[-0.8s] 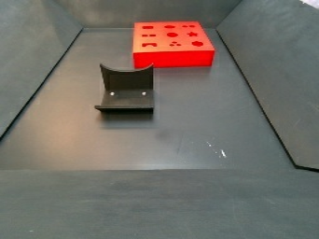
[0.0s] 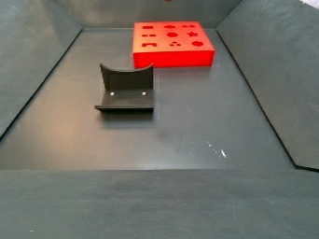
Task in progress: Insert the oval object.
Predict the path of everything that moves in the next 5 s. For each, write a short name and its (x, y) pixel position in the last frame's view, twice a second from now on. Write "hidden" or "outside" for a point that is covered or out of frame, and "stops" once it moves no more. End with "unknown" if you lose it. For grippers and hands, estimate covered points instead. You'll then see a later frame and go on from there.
brown oval peg: (168, 1) (170, 3) (171, 6) (173, 8) (170, 7) (169, 5) (170, 5) (171, 9) (170, 10) stops

